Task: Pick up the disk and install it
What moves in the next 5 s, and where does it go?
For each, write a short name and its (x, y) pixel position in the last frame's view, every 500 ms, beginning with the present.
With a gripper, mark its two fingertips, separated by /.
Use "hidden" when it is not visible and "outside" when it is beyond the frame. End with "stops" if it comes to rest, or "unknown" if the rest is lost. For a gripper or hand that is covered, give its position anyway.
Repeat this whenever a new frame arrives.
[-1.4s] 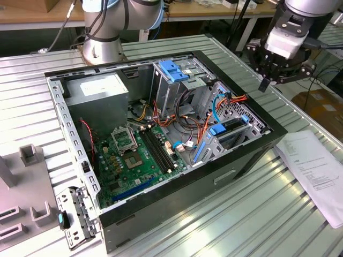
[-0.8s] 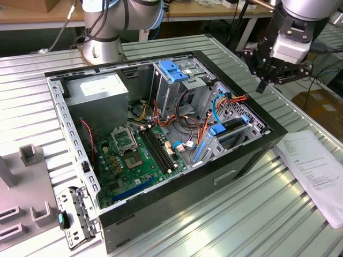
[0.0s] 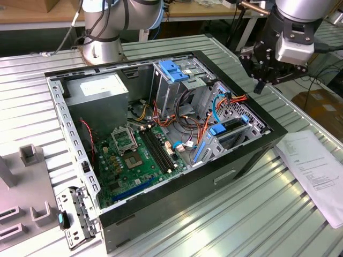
gripper: (258, 87)/(258, 87) (255, 88)/(258, 89) (249, 88)/(256, 89) (244, 89)/(254, 90) (242, 92)/(252, 93) (242, 93)/(252, 94) (247, 91)/(250, 91) (244, 92)/(247, 92) stops

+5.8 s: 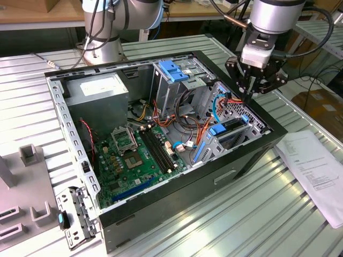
multicolored SATA power cable: (233, 101) (233, 102) (232, 101) (231, 101) (232, 102) (231, 103) (230, 103) (230, 104) (229, 105) (228, 106) (228, 107)
gripper: (245, 97)/(248, 98) (246, 99)/(249, 100) (246, 99)/(248, 100) (244, 98)/(246, 99) (245, 99)/(247, 101) (245, 101)/(248, 102) (243, 102)/(245, 104) (242, 103)/(244, 105) (241, 104)/(243, 106) (240, 106)/(242, 107) (240, 108)/(242, 110)

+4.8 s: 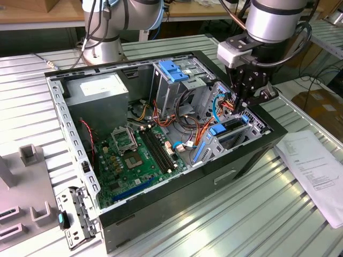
gripper: (239, 106)/(241, 108) (240, 109)/(241, 111) (239, 111)/(241, 113) (238, 112)/(240, 114) (238, 113)/(240, 115) (237, 113)/(239, 115) (238, 111)/(240, 113) (238, 112)/(240, 114) (238, 113)/(239, 115) (236, 114)/(238, 116) (237, 111)/(241, 115)

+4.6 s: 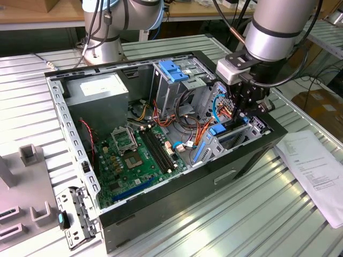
gripper: (236, 114)/(238, 116) (237, 111)/(241, 115) (239, 113)/(239, 113) (239, 112)/(239, 113) (239, 112)/(239, 112) (240, 111)/(240, 111) (240, 111)/(240, 111) (240, 109)/(240, 109) (243, 101)/(243, 101) (239, 96)/(239, 96) (236, 92)/(236, 92)

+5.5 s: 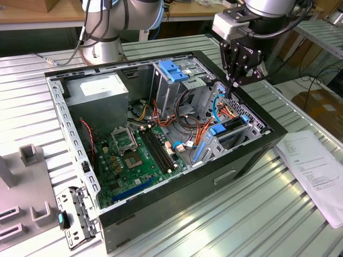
gripper: (232, 90)/(232, 90) (230, 88)/(230, 88) (230, 88)/(230, 88) (230, 88)/(230, 88) (233, 91)/(233, 91) (230, 88)/(233, 91) (226, 88)/(230, 91) (225, 91)/(229, 94) (227, 94)/(227, 94) (227, 96)/(229, 97) (226, 97)/(230, 99)

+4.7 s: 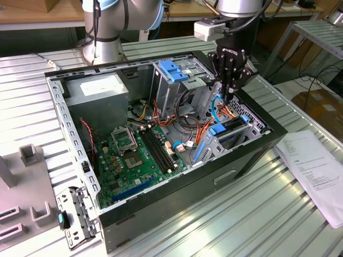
gripper: (227, 96)/(229, 98) (226, 97)/(230, 100) (227, 98)/(229, 99) (228, 101)/(230, 102) (228, 102)/(230, 103) (228, 102)/(230, 104) (227, 102)/(229, 104) (224, 102)/(226, 104) (228, 109)/(230, 111) (232, 114)/(233, 116) (231, 114)/(233, 116)

